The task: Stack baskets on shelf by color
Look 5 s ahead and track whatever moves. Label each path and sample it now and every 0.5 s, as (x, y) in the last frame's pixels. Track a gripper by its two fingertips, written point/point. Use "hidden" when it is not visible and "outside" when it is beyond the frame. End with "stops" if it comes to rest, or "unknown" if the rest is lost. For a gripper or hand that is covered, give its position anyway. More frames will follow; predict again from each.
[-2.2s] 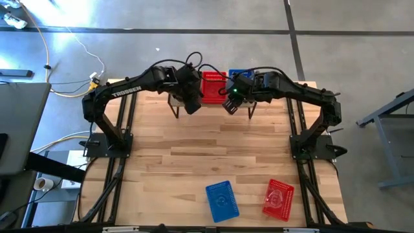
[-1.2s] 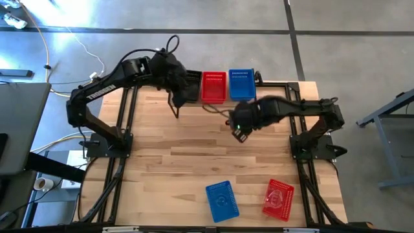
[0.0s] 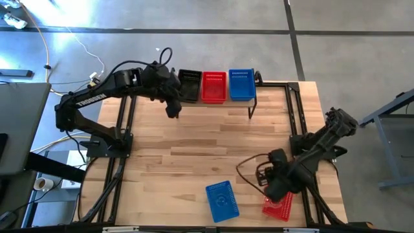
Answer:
red plastic basket: (278, 200) (278, 200) (278, 200) (278, 200) (278, 200) (280, 198) (268, 192) (252, 169) (235, 137) (226, 100) (223, 70)
robot's left gripper: (183, 96)/(185, 99) (184, 101)/(185, 103) (185, 102)/(186, 105) (185, 102)/(186, 105) (185, 102)/(186, 105) (185, 102)/(186, 105) (185, 102)/(186, 105) (183, 96)/(184, 98) (179, 88)/(181, 90) (177, 84)/(179, 86) (177, 84)/(179, 86)
robot's right gripper: (270, 172)/(277, 170) (280, 188)/(287, 186) (278, 212)/(283, 208) (275, 220)/(278, 214) (273, 220)/(277, 214) (275, 217)/(275, 217) (265, 209)/(265, 209) (251, 186)/(251, 186) (238, 155)/(238, 155) (227, 124)/(227, 124) (223, 89)/(223, 89)

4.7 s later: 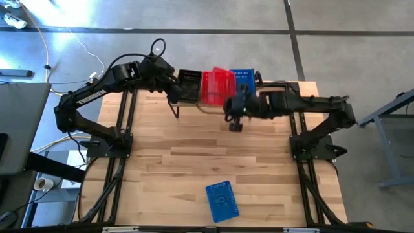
red plastic basket: (223, 86) (223, 59) (214, 60) (214, 76) (214, 82) (214, 83) stops
robot's left gripper: (177, 84)/(179, 86) (177, 84)/(179, 86) (177, 84)/(179, 86) (177, 85)/(179, 86) (178, 86)/(180, 88) (178, 86)/(180, 88) (178, 86)/(180, 88) (178, 86)/(180, 88) (174, 95)/(175, 98) (181, 105)/(182, 108) (187, 109)/(188, 112)
robot's right gripper: (224, 107)/(224, 107) (224, 80)/(224, 80) (218, 79)/(218, 79) (219, 93)/(219, 93) (219, 96)/(219, 96) (218, 97)/(218, 97) (218, 97)/(218, 94) (218, 95)/(218, 90) (212, 108)/(213, 104) (216, 100)/(217, 96) (223, 87)/(225, 83)

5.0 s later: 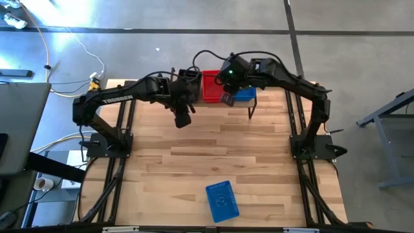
robot's left gripper: (187, 109)/(188, 112) (192, 104)/(193, 107) (192, 102)/(194, 105) (195, 103)/(196, 106) (189, 103)/(190, 105) (180, 106)/(181, 109) (174, 115)/(175, 117) stops
robot's right gripper: (223, 87)/(225, 83) (223, 86)/(225, 82) (224, 86)/(226, 82) (224, 88)/(226, 84) (227, 111)/(229, 107) (235, 127)/(237, 123) (240, 157)/(242, 153) (239, 173)/(242, 169) (234, 181)/(237, 178) (232, 190)/(235, 187) (230, 194)/(233, 191)

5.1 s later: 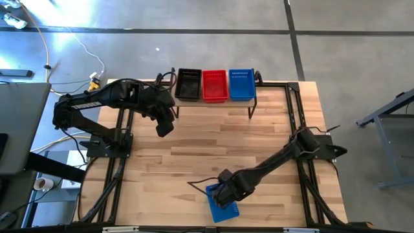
blue plastic basket: (223, 201) (223, 204) (222, 196) (215, 168) (210, 132) (223, 103) (246, 84) (250, 71) (245, 73) (244, 78) (242, 82)
robot's left gripper: (173, 117)/(174, 120) (173, 117)/(174, 120) (173, 117)/(173, 120) (170, 109)/(172, 112) (167, 104)/(168, 107) (168, 104)/(169, 107) stops
robot's right gripper: (230, 194)/(233, 191) (228, 198)/(230, 195) (230, 188)/(230, 188) (220, 159)/(220, 159) (213, 119)/(213, 119) (230, 92)/(230, 92) (259, 78)/(259, 78) (261, 63)/(261, 63) (254, 73)/(254, 73) (252, 76)/(252, 76) (252, 78)/(253, 78)

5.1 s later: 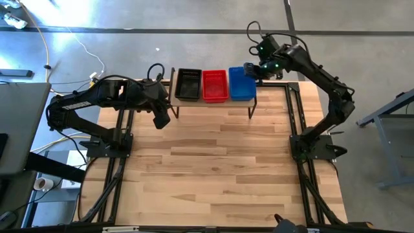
robot's left gripper: (170, 103)/(172, 106) (171, 105)/(172, 108) (169, 111)/(171, 114) (163, 125)/(164, 128) (163, 130)/(163, 132) (166, 133)/(165, 135) stops
robot's right gripper: (251, 78)/(253, 78) (253, 75)/(257, 75) (249, 83)/(252, 82) (240, 79)/(244, 78) (236, 75)/(240, 73) (243, 70)/(246, 68) (277, 72)/(281, 70) (269, 106)/(270, 103) (268, 128)/(268, 124) (263, 140)/(262, 136) (261, 143)/(260, 139)

